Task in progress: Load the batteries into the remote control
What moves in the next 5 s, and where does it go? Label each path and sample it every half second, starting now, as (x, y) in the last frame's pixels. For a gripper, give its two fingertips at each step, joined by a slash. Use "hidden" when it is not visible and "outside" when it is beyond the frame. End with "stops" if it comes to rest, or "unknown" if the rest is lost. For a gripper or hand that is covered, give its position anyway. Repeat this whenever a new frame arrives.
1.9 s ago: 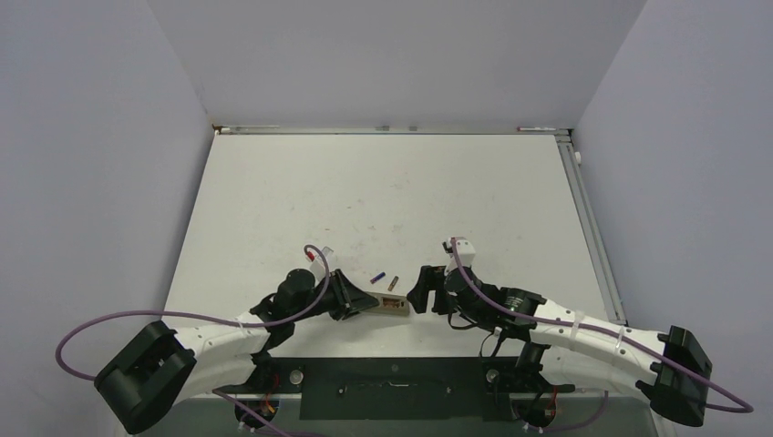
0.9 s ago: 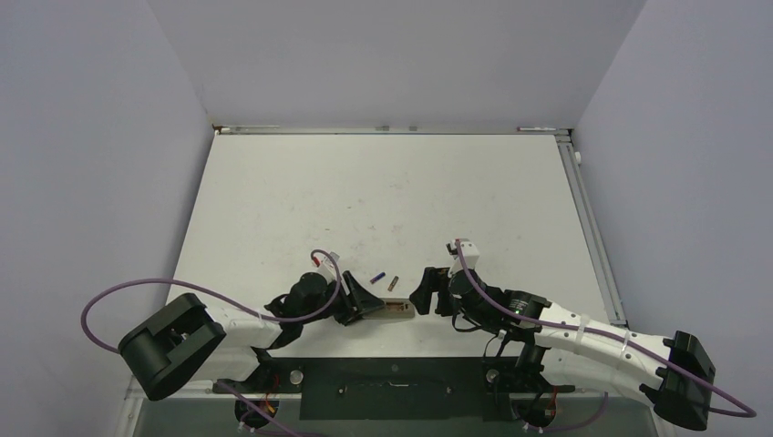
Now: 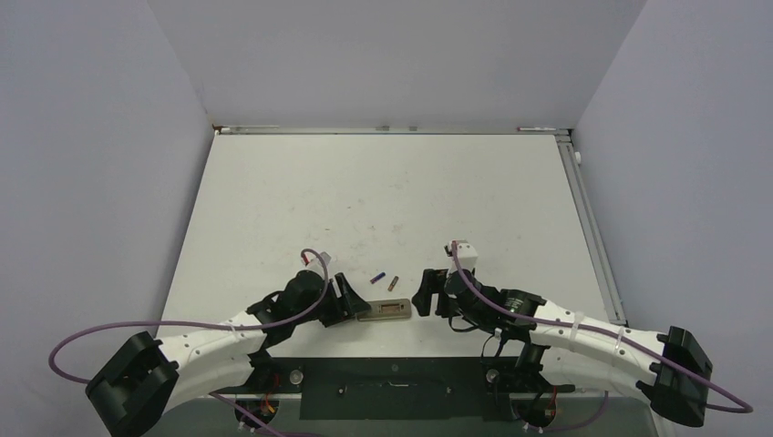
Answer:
robot's left gripper: (356, 313)/(369, 308) (345, 308)/(363, 302) (335, 290)/(356, 286) (326, 276)/(351, 278) (322, 271)/(348, 276) (320, 270)/(346, 275) stops
robot's right gripper: (414, 300)/(438, 297) (405, 292)/(430, 289) (386, 286)/(409, 283) (386, 283)/(403, 284) (383, 281)/(397, 284) (382, 282)/(394, 284) (387, 285)/(396, 287) (389, 284)/(394, 286) (391, 285)/(392, 285) (389, 287)/(390, 287) (391, 278)/(392, 277)

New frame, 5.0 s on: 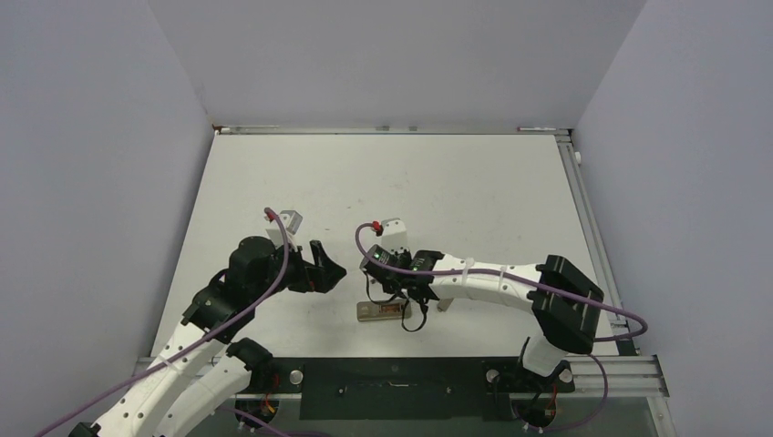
robot's left gripper: (317, 267)/(345, 270) (317, 268)/(345, 270) (318, 274)/(347, 274) (327, 294)/(353, 289) (333, 301)/(359, 294) (335, 305)/(360, 299) (336, 307)/(361, 300) (336, 308)/(361, 301) (334, 311)/(359, 304) stops
robot's right gripper: (391, 278)/(392, 277) (392, 279)/(393, 278) (393, 291)/(394, 290) (401, 301)/(401, 300) (404, 308)/(404, 306) (401, 307)/(401, 306) (396, 304)/(396, 303) (396, 307)/(396, 306) stops

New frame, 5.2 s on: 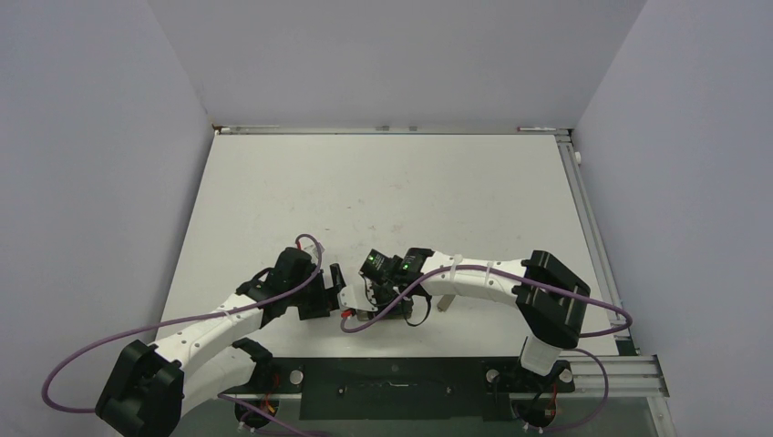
robot's left gripper: (332, 313)/(357, 306) (333, 312)/(358, 305) (336, 310)/(360, 303) (337, 310)/(362, 303) (341, 310)/(364, 303) (348, 311)/(368, 305) (356, 312)/(370, 308) stops
robot's right gripper: (393, 313)/(392, 308) (390, 310)/(389, 305) (384, 293)/(385, 289) (392, 288)/(394, 286) (398, 291)/(406, 287) (403, 294)/(409, 292) (398, 299)/(408, 296) (396, 305)/(404, 303) (395, 308)/(401, 306) stops

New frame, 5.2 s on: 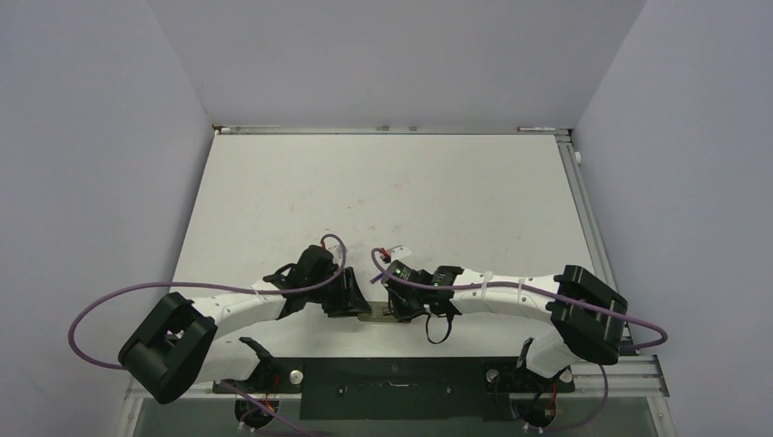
robot's left gripper: (361, 313)/(370, 310) (362, 313)/(369, 311) (364, 310)/(369, 309) (365, 305)/(370, 304) (367, 302)/(370, 300) (368, 304)/(372, 303) (368, 305)/(372, 303) (368, 306)/(372, 305) (360, 314)/(369, 311) (366, 308)/(383, 306) (401, 313)/(421, 316)
robot's right gripper: (396, 315)/(398, 314) (397, 318)/(399, 317) (398, 321)/(399, 320) (396, 327)/(397, 327) (390, 334)/(394, 332) (378, 332)/(382, 330) (380, 331)/(383, 330) (388, 310)/(395, 308) (427, 301)/(439, 300) (445, 310)/(468, 310) (451, 270)/(476, 274)

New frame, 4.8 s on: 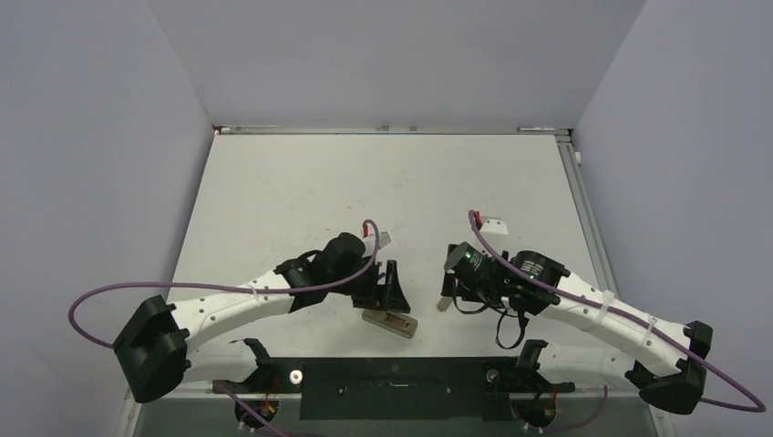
robot's left gripper: (390, 308)/(409, 310) (433, 316)/(454, 322) (498, 322)/(516, 324) (530, 335)/(548, 338) (531, 347)/(551, 349) (525, 346)/(542, 350) (507, 356)/(522, 363) (495, 355)/(508, 359) (470, 331)/(482, 332) (476, 341)/(490, 347) (488, 348)/(501, 357)
robot's right gripper: (447, 284)/(472, 287) (458, 246)/(487, 249) (453, 233)/(483, 234) (452, 237)/(482, 238) (447, 242)/(476, 242) (440, 244)/(470, 243) stops

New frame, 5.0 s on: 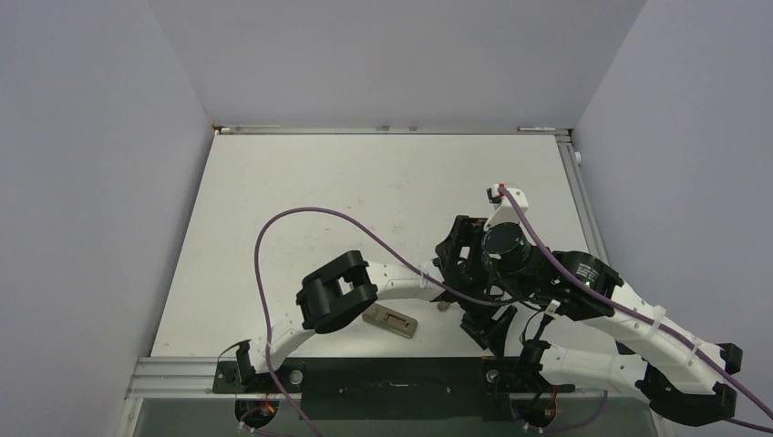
robot's left gripper: (489, 349)/(501, 358) (492, 357)/(501, 365) (491, 358)/(494, 360) (463, 373)/(465, 375) (442, 364)/(446, 366) (430, 351)/(439, 356) (407, 323)/(418, 331) (394, 323)/(405, 331) (390, 327)/(400, 335) (390, 325)/(399, 334) (385, 319)/(395, 326)
robot's right gripper: (438, 248)/(467, 248) (438, 250)/(466, 250) (438, 251)/(466, 250) (437, 254)/(464, 253) (443, 255)/(471, 255) (468, 267)/(497, 271) (467, 313)/(495, 316) (462, 331)/(488, 335) (466, 338)/(491, 345) (467, 343)/(484, 349) (469, 344)/(473, 345)

